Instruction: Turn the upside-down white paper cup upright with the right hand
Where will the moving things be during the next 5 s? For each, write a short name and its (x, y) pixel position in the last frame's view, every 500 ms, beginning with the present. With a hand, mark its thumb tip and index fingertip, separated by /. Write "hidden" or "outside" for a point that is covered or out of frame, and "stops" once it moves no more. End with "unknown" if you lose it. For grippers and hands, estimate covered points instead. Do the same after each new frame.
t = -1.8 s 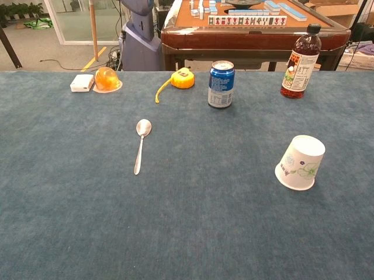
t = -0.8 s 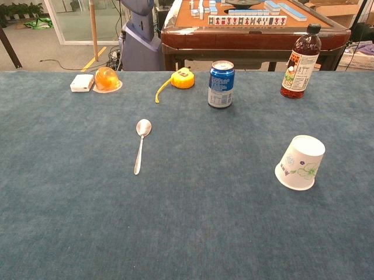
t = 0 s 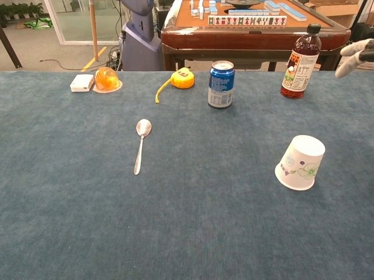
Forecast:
white paper cup with flower print: (300, 163) (300, 163) (300, 163) (300, 163) (304, 166) (303, 159) (295, 151) (291, 153) (282, 155) (277, 153) (276, 152)
right robot hand: (373, 132)/(337, 75) (347, 154)/(307, 104) (324, 167)/(287, 118) (316, 171)/(286, 134) (312, 174)/(294, 146) (313, 168)/(299, 143) (306, 158)/(296, 132) (302, 159)/(293, 134) (303, 161)/(282, 114) (321, 152)/(290, 95) (334, 138)/(294, 87)

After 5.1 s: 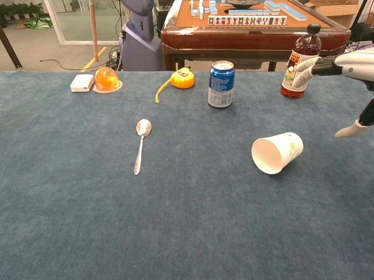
white paper cup with flower print: (276, 152) (276, 152) (276, 152) (277, 153) (278, 155) (279, 156) (273, 149) (290, 147) (293, 153) (294, 151) (295, 149)
right robot hand: (337, 135)/(294, 86) (307, 153)/(272, 115) (297, 161)/(265, 127) (292, 166)/(265, 137) (290, 167)/(270, 144) (285, 167)/(273, 146) (280, 160)/(273, 136) (295, 156)/(292, 132) (297, 163)/(293, 139) (300, 163)/(291, 132) (307, 156)/(290, 121)

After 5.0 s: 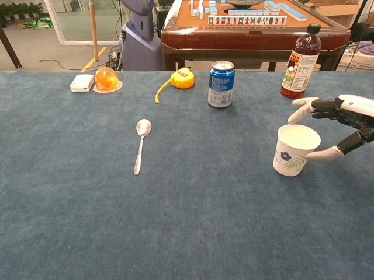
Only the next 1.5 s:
right robot hand: (307, 156)/(290, 121) (336, 139)/(313, 97) outside outside

